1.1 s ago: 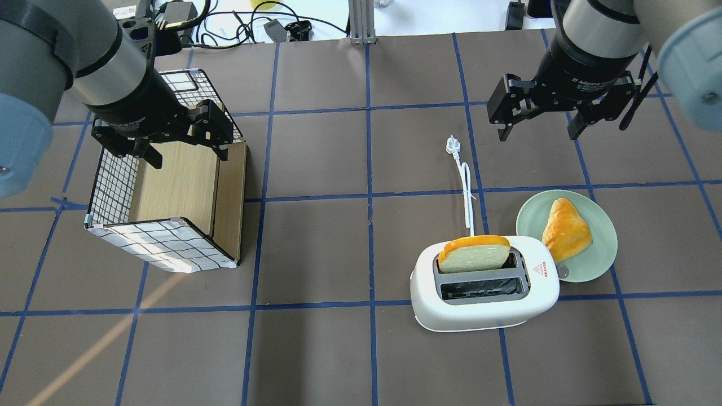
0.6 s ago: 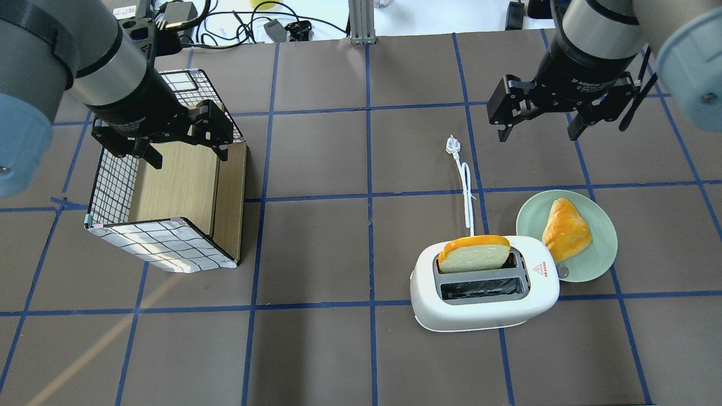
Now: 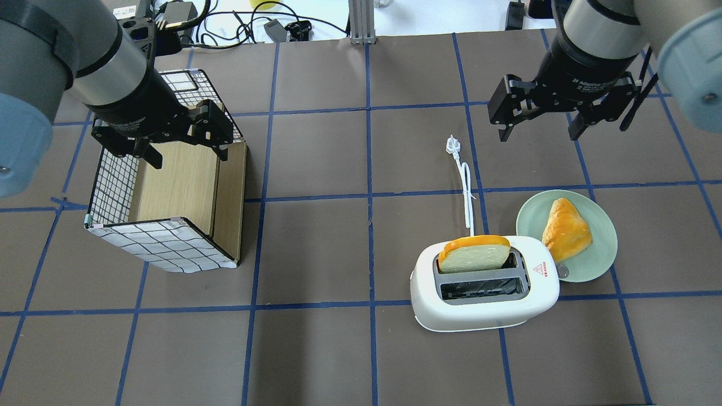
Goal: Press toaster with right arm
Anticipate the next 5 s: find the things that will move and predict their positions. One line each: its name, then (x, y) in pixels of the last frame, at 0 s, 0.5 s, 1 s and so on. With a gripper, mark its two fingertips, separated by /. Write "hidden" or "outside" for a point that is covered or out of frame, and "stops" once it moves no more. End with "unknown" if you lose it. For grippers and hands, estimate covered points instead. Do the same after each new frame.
robot's right gripper: (504, 136)/(569, 135) (504, 133)/(569, 133) (515, 133)/(581, 130) (522, 131)/(587, 130) (557, 134)/(621, 135) (577, 154)/(629, 158) (610, 190)/(625, 193) (608, 228)/(608, 228) (586, 256)/(586, 256) (571, 270)/(571, 270) (566, 275)/(566, 275)

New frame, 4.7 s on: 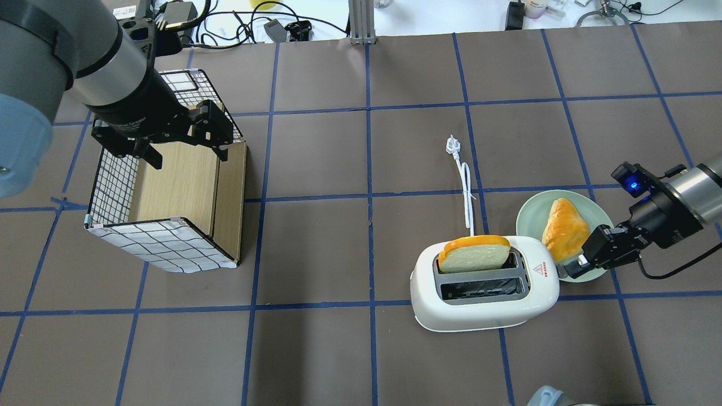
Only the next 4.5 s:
robot's right gripper: (569, 272)/(569, 272) (564, 276)/(564, 276) (561, 278)/(561, 278) (559, 278)/(559, 278) (563, 274)/(563, 274) (575, 257)/(582, 261) (614, 200)/(653, 221) (626, 157)/(681, 175) (569, 134)/(630, 143) (521, 137)/(586, 142)

